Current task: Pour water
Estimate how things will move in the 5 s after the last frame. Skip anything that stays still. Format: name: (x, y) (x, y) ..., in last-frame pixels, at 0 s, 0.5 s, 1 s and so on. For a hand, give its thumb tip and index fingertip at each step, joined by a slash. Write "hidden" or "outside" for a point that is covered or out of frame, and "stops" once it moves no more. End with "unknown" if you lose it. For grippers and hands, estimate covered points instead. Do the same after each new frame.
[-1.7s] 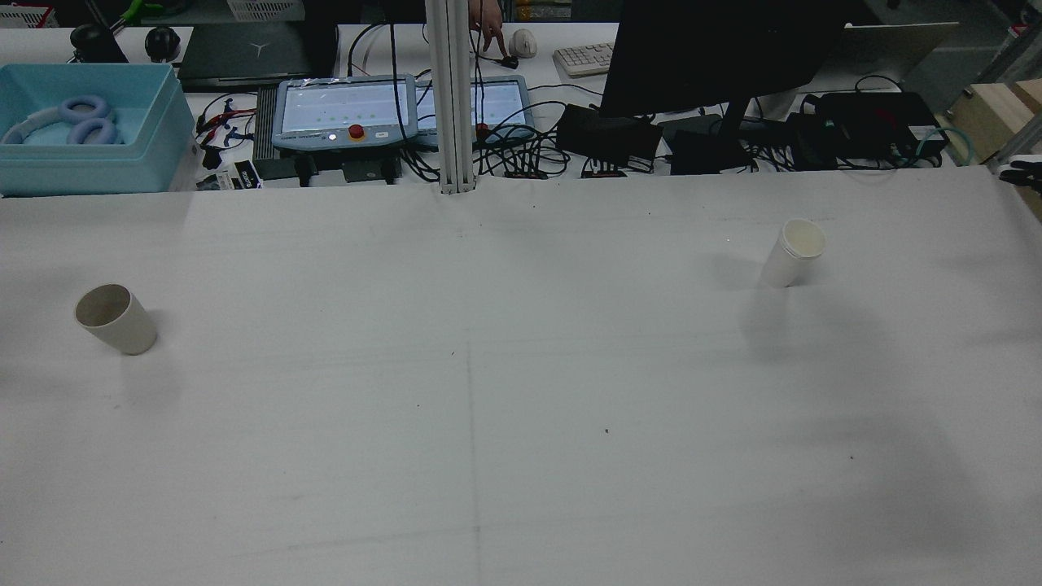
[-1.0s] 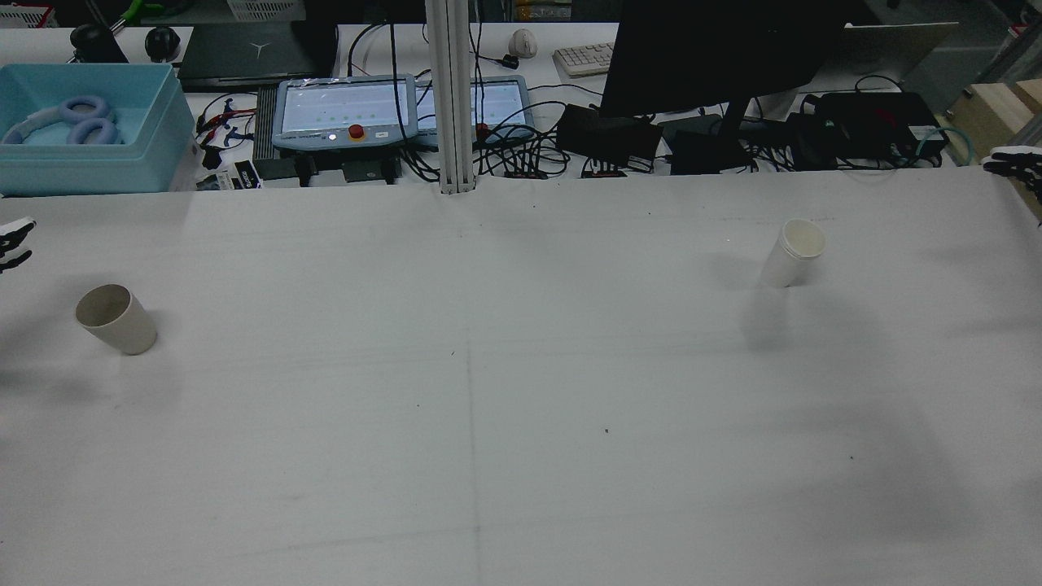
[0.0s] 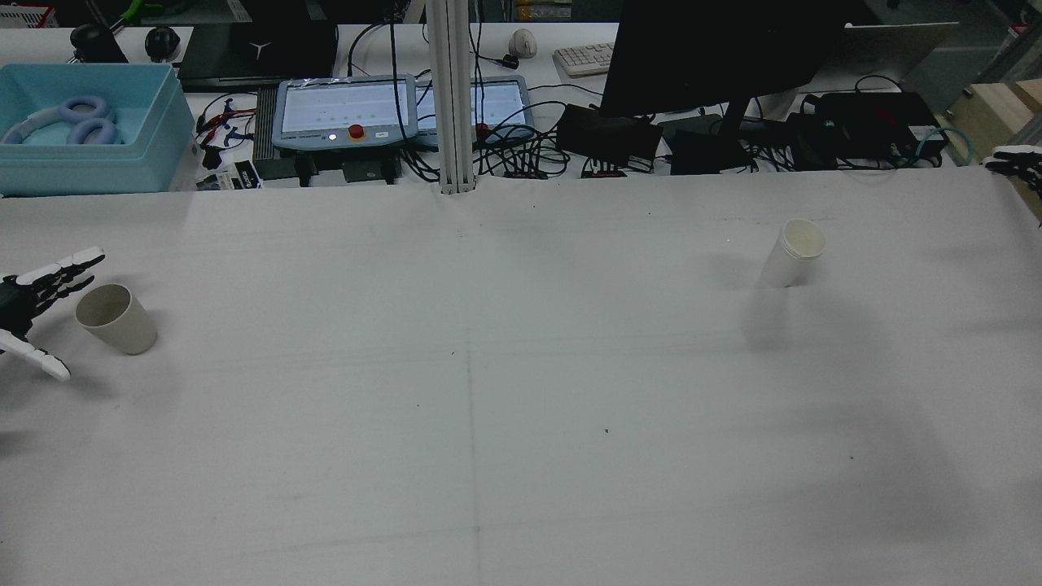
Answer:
beige paper cup: (117, 319) (120, 319) (123, 319) (129, 322) (136, 314) (148, 297) (155, 283) stops
left robot hand: (68, 378)/(104, 254) (96, 377)/(132, 257) (123, 376)/(159, 260) (135, 376)/(172, 257) (156, 362)/(184, 257) (177, 333)/(197, 246) (190, 312)/(207, 236) (193, 307)/(209, 232) stops
right robot hand: (1040, 225)/(993, 153) (1040, 219)/(999, 148) (1040, 214)/(1006, 144) (1040, 213)/(1008, 143) (1040, 215)/(1009, 143) (1037, 229)/(1002, 160) (994, 249)/(960, 179) (916, 267)/(891, 192) (856, 286)/(839, 208) (821, 300)/(809, 221) (808, 294)/(798, 219)

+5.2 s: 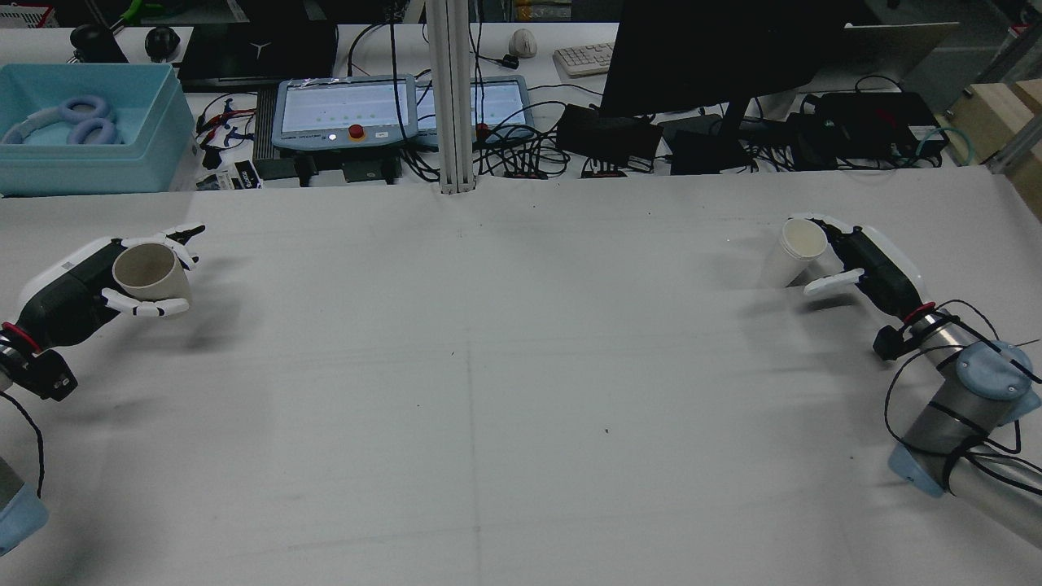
beige paper cup: (151, 277) (144, 277) (136, 278) (140, 274) (245, 252) (409, 293) (516, 325) (571, 335) (592, 334) (605, 335) (554, 322)
white paper cup: (795, 252) (793, 252) (798, 255) (804, 227) (785, 173) (779, 153) (758, 154) (737, 177) (712, 222) (690, 265) (751, 245)
left robot hand: (189, 304)/(205, 226) (180, 306)/(199, 226) (172, 306)/(191, 227) (177, 303)/(197, 223) (278, 285)/(298, 208) (435, 333)/(457, 249) (534, 365)/(558, 288) (585, 376)/(610, 304) (605, 374)/(628, 304) (616, 375)/(639, 307) (567, 362)/(591, 294)
right robot hand: (803, 291)/(788, 216) (780, 284)/(773, 216) (774, 284)/(782, 219) (777, 257)/(790, 191) (758, 208)/(773, 133) (748, 193)/(764, 108) (730, 198)/(737, 108) (715, 224)/(710, 134) (697, 267)/(683, 178) (680, 305)/(659, 214) (733, 286)/(718, 188)

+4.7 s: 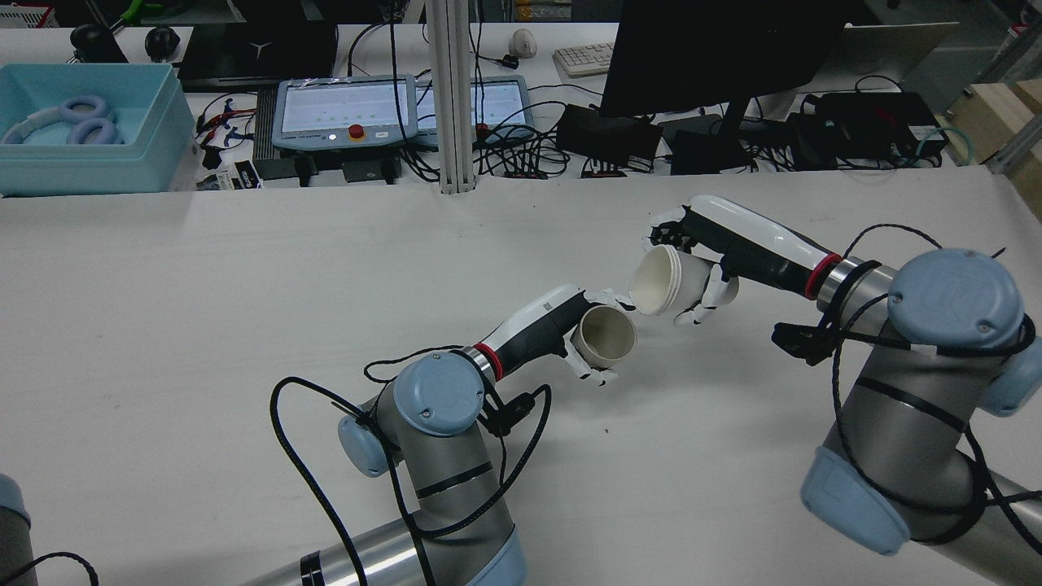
beige paper cup: (604, 335) (507, 310) (411, 285) (318, 272) (230, 271) (141, 270) (87, 291) (37, 313) (17, 327) (17, 335) (18, 342)
white paper cup: (682, 282) (815, 211) (947, 141) (1005, 134) (974, 204) (944, 274) (929, 275) (915, 271) stops
left robot hand: (615, 376)/(638, 308) (523, 349)/(547, 281) (430, 321)/(455, 255) (341, 305)/(368, 239) (257, 303)/(287, 234) (173, 301)/(206, 230) (117, 318)/(148, 242) (64, 336)/(92, 256) (32, 339)/(55, 255) (16, 332)/(30, 244) (0, 326)/(7, 233)
right robot hand: (674, 321)/(650, 226) (789, 254)/(781, 153) (903, 188)/(912, 79) (964, 177)/(981, 69) (961, 232)/(977, 133) (958, 288)/(972, 198) (989, 283)/(1000, 199) (1023, 271)/(1030, 194) outside outside outside

